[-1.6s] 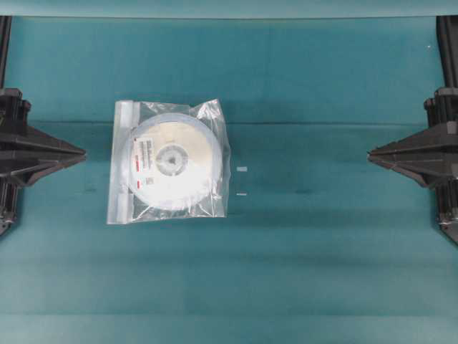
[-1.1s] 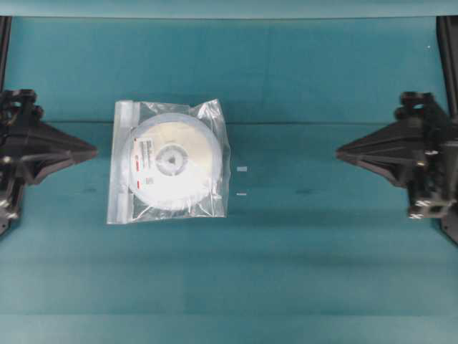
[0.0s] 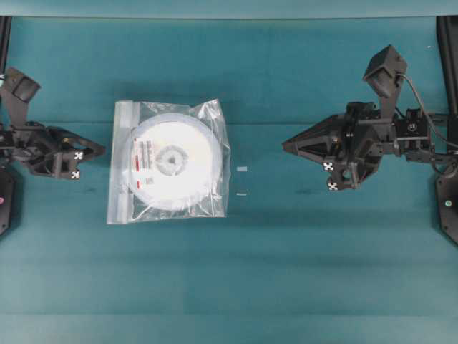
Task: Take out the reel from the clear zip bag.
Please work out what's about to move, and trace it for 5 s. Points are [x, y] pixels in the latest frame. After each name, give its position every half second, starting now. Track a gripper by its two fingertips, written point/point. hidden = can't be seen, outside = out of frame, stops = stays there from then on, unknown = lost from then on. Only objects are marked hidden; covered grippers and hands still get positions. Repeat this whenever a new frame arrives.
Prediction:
robot's left gripper: [105, 145]/[108, 147] [107, 141]/[125, 157] [96, 149]/[114, 161] [110, 148]/[128, 160] [116, 147]/[132, 158] [123, 153]/[123, 153] stops
robot's right gripper: [289, 143]/[290, 142] [290, 145]/[291, 144] [291, 146]/[291, 145] [291, 146]/[291, 145] [292, 147]/[292, 146] [294, 156]/[294, 155] [237, 157]/[263, 144] [228, 153]/[255, 145] [211, 157]/[238, 150] [206, 158]/[233, 153] [200, 157]/[227, 152]

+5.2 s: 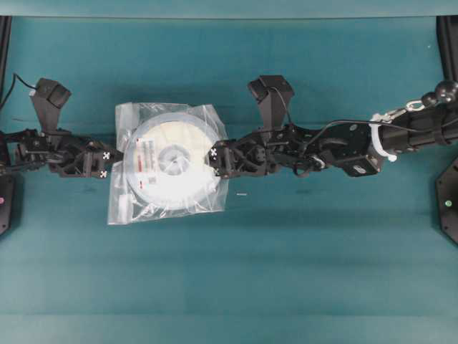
white component reel: [173, 161] [172, 161] [172, 162] [172, 162] [171, 164] [172, 166] [185, 164] [204, 166] [222, 167] [242, 169] [261, 170]
robot's right gripper: [197, 156]/[225, 152] [191, 156]/[219, 152] [191, 158]/[218, 153] [191, 159]/[218, 154] [200, 159]/[213, 157] [209, 160]/[215, 159] [225, 160]/[229, 159] [247, 162]/[250, 162] [261, 164]/[263, 164] [285, 167]/[287, 167] [305, 169]/[307, 169]

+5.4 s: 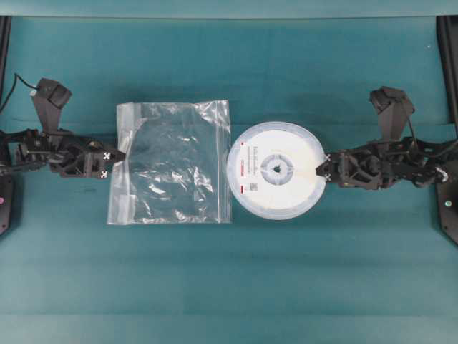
white component reel: [276, 171] [288, 170] [294, 171] stops
robot's left gripper: [124, 153]/[124, 154] [124, 153]/[124, 154] [125, 153]/[125, 153] [129, 152]/[129, 152] [127, 152]/[127, 153] [124, 151]/[125, 151] [114, 143]/[135, 158] [106, 135]/[127, 155] [107, 134]/[118, 167] [103, 133]/[108, 173] [97, 146]/[95, 194]
robot's right gripper: [320, 169]/[322, 169] [334, 169]/[336, 169] [338, 170]/[340, 170] [336, 170]/[344, 171] [324, 170]/[353, 174] [330, 171]/[360, 174] [327, 168]/[358, 168] [333, 165]/[361, 157] [350, 157]/[368, 132] [360, 174]/[371, 137] [371, 186]/[375, 139]

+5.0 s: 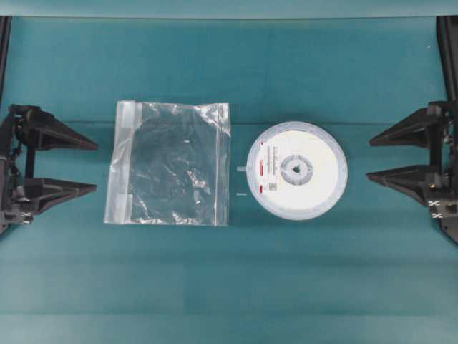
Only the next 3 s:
robot's right gripper: [371, 186]/[375, 139] [387, 180]/[387, 131] stops

